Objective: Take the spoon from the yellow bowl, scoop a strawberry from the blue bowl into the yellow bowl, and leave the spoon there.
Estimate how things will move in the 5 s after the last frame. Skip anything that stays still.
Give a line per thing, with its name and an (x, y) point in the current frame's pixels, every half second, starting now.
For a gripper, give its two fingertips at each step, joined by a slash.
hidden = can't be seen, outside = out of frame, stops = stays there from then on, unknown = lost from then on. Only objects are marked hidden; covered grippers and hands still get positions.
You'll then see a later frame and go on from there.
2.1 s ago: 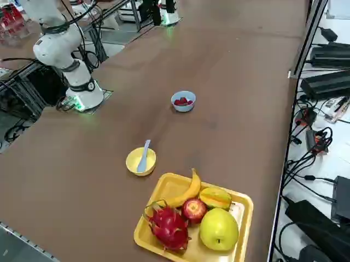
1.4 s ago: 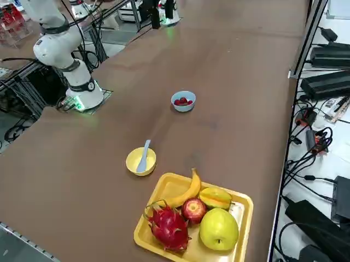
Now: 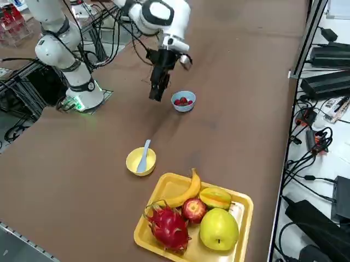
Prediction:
gripper: (152, 99)/(159, 102) (156, 115)/(163, 121) (153, 124)/(160, 131) (151, 131)/(157, 138) (148, 135)/(153, 142) (145, 138)/(150, 145) (145, 140)/(150, 147) (144, 141)/(148, 148) stops

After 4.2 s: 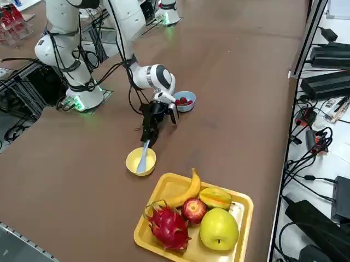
light blue spoon: (143, 158) (143, 158) (142, 158) (143, 156) (146, 150) (149, 144) (161, 118) (173, 92) (181, 80) (186, 80) (186, 80)
gripper: (143, 142)/(147, 148) (143, 143)/(146, 148) (144, 143)/(146, 148) (144, 144)/(146, 146) (146, 143)/(146, 144) (152, 127)/(153, 129) (159, 94)/(160, 95) (171, 75)/(172, 75) (183, 65)/(185, 64) (185, 70)/(186, 69) (185, 75)/(186, 73)

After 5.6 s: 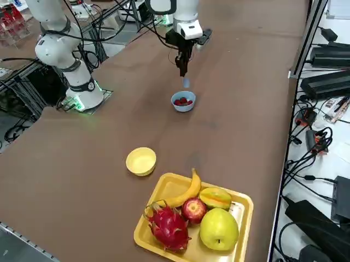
light blue spoon: (186, 81) (185, 85) (185, 88) (184, 90) (185, 92) (185, 94) (184, 94) (183, 93) (183, 93) (185, 93) (187, 93)
gripper: (183, 75)/(184, 74) (181, 78)/(182, 76) (182, 81)/(182, 80) (183, 85)/(184, 84) (183, 86)/(184, 85) (183, 88)/(184, 87) (183, 88)/(184, 87) (181, 87)/(182, 86) (183, 84)/(184, 83) (186, 83)/(187, 82) (188, 83)/(189, 83)

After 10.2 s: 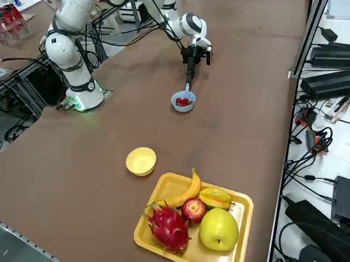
light blue spoon: (186, 94) (187, 93) (186, 91) (185, 91) (184, 90) (182, 89) (180, 89) (172, 97) (160, 115) (147, 132) (146, 135)
red strawberry: (185, 100) (186, 100) (185, 99) (185, 98) (184, 97) (181, 96) (178, 95) (170, 104) (156, 122) (143, 140) (144, 150)
gripper: (188, 83)/(188, 84) (189, 81)/(189, 82) (189, 80)/(189, 82) (188, 79)/(188, 81) (187, 78)/(187, 79) (185, 74)/(185, 76) (184, 74)/(184, 75) (181, 81)/(182, 83) (167, 102)/(167, 103) (155, 117)/(155, 118) (148, 125)/(148, 126)

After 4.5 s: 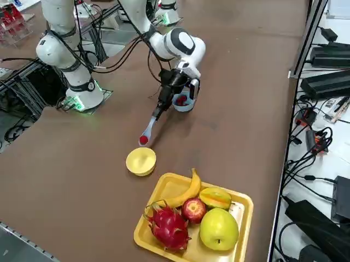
light blue spoon: (147, 132) (146, 135) (144, 139) (143, 142) (144, 146) (144, 150) (144, 154) (144, 157) stops
red strawberry: (143, 140) (144, 150) (145, 161) (146, 169) stops
gripper: (155, 117)/(155, 118) (148, 125)/(148, 126) (151, 128)/(151, 129) (154, 128)/(153, 128) (154, 132)/(154, 132) (152, 137)/(153, 138) (152, 141)/(153, 142) (159, 135)/(162, 139) (171, 114)/(176, 117) (174, 91)/(181, 91) (169, 79)/(179, 74)

